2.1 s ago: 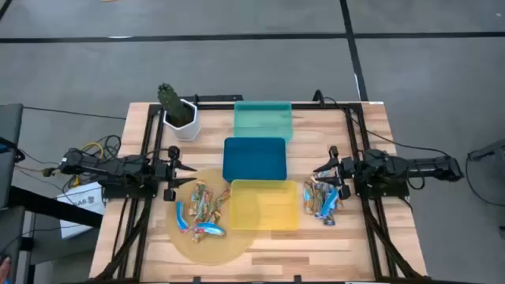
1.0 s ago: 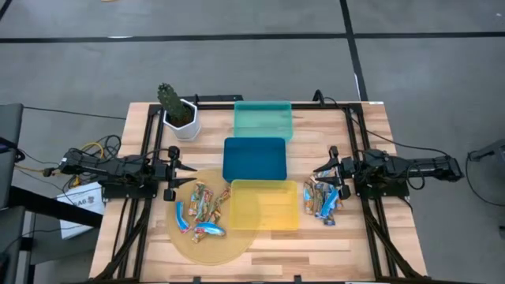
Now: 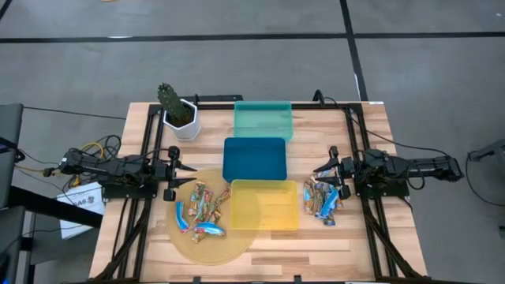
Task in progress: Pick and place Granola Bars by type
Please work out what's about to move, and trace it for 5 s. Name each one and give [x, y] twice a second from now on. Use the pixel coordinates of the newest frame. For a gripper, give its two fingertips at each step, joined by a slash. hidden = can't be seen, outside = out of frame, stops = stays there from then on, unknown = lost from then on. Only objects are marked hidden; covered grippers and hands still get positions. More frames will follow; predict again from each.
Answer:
robot's left gripper: [197, 171]/[196, 178] [199, 169]/[198, 174] [203, 170]/[205, 175] [208, 184]/[211, 189] [214, 197]/[215, 203] [220, 193]/[222, 201] [217, 193]/[221, 202] [217, 192]/[221, 201] [218, 196]/[219, 199] [218, 201]/[218, 202] [219, 197]/[220, 198]

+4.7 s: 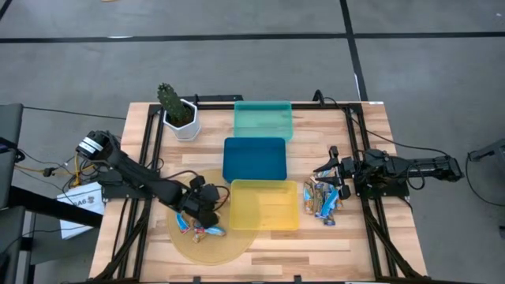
red and tan granola bar: [220, 200] [219, 194] [213, 182] [211, 177] [209, 148] [207, 123] [208, 118] [234, 109] [251, 111] [246, 110] [241, 109]
robot's left gripper: [218, 201]/[219, 202] [219, 194]/[219, 194] [213, 182]/[214, 183] [212, 177]/[212, 178] [213, 145]/[213, 145] [205, 123]/[206, 123] [208, 118]/[208, 119] [233, 109]/[234, 109] [249, 110]/[249, 111] [247, 109]/[247, 109] [242, 110]/[242, 110]

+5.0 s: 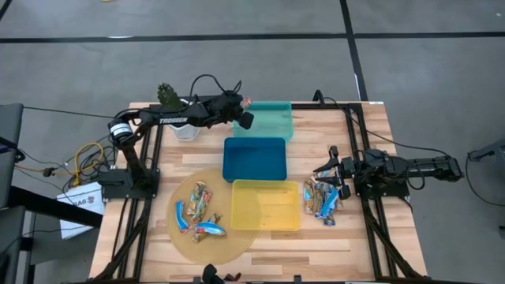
red and tan granola bar: [241, 109] [243, 113] [245, 117] stops
robot's left gripper: [242, 110]/[242, 110] [245, 115]/[245, 115] [242, 114]/[246, 116] [248, 115]/[252, 118] [257, 120]/[259, 125] [250, 154]/[250, 160] [235, 184]/[234, 191] [221, 203]/[221, 210] [208, 220]/[206, 226] [206, 224]/[204, 230] [211, 230]/[208, 236]

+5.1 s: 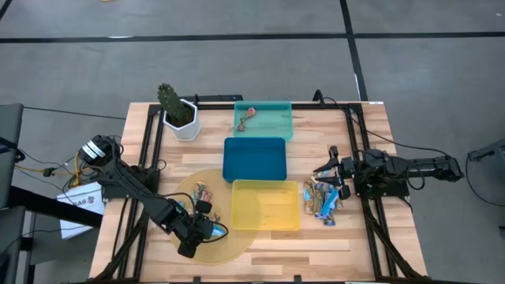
blue granola bar: [210, 229] [210, 229] [211, 230] [213, 230] [225, 238] [238, 236] [250, 218] [258, 180] [254, 119] [245, 101] [243, 93]
robot's left gripper: [211, 230]/[209, 236] [211, 223]/[209, 229] [211, 225]/[209, 230] [212, 229]/[212, 230] [220, 236]/[220, 237] [237, 237]/[237, 237] [245, 218]/[245, 218] [256, 178]/[256, 178] [250, 121]/[250, 121] [236, 96]/[237, 96] [239, 96]/[239, 96]

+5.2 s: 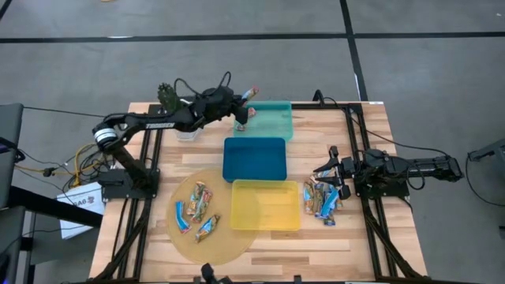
blue granola bar: [247, 96] [251, 105] [249, 110] [254, 120] [258, 128] stops
robot's left gripper: [245, 99]/[245, 99] [248, 108]/[248, 108] [247, 114]/[247, 114] [246, 115]/[248, 115] [250, 114]/[253, 115] [266, 126]/[267, 130] [272, 163]/[271, 167] [263, 172]/[261, 177] [231, 198]/[231, 202] [206, 200]/[208, 204] [198, 201]/[201, 205]

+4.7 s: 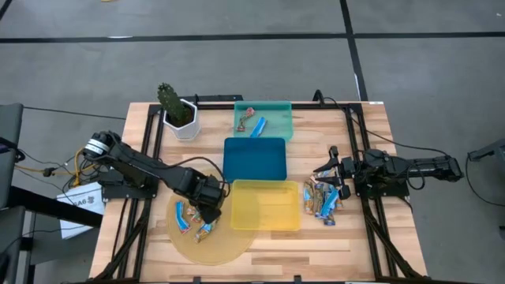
red and tan granola bar: [203, 205] [203, 205] [203, 205] [203, 205] [205, 205] [214, 202] [224, 192] [235, 181] [235, 147] [235, 122] [242, 116]
robot's left gripper: [202, 202]/[205, 206] [198, 200]/[202, 205] [200, 204]/[207, 210] [200, 203]/[206, 208] [203, 205]/[205, 206] [212, 205]/[213, 206] [232, 202]/[232, 203] [239, 185]/[239, 187] [239, 146]/[240, 147] [232, 120]/[233, 121] [235, 114]/[236, 115]

